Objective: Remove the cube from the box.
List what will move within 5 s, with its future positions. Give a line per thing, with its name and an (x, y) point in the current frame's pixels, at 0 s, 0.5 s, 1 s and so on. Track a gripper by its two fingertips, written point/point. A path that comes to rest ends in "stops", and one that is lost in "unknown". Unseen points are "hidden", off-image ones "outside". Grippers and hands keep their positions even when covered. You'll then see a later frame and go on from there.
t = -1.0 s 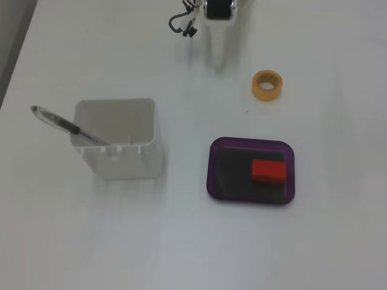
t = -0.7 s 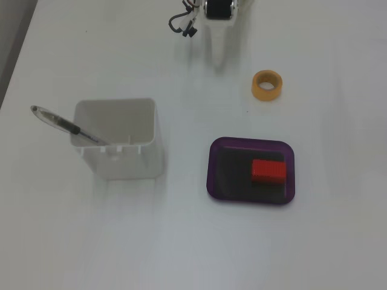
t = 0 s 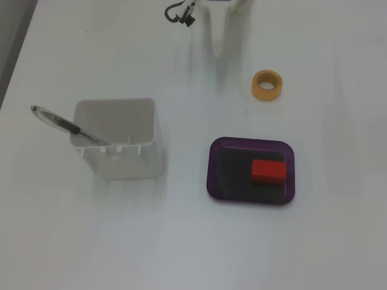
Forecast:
red block: (269, 172) (269, 172) (269, 172) (269, 172) (269, 169) (276, 140) (267, 90) (229, 85) (220, 88) (220, 102) (220, 105)
white robot gripper: (216, 57)/(216, 56) (250, 49)/(249, 47) (275, 117)/(274, 108) (263, 177)/(263, 155) (262, 182)/(261, 164) (268, 155)/(268, 138) (260, 106)/(259, 90) (223, 97)/(224, 82) (214, 100)/(215, 85) (214, 92)/(215, 78) (218, 72)/(219, 63)

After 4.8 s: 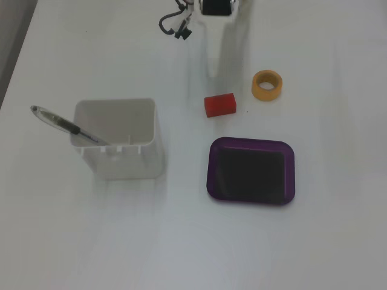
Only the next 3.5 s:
white robot gripper: (212, 77)/(213, 63) (227, 65)/(227, 62) (229, 72)/(229, 70) stops

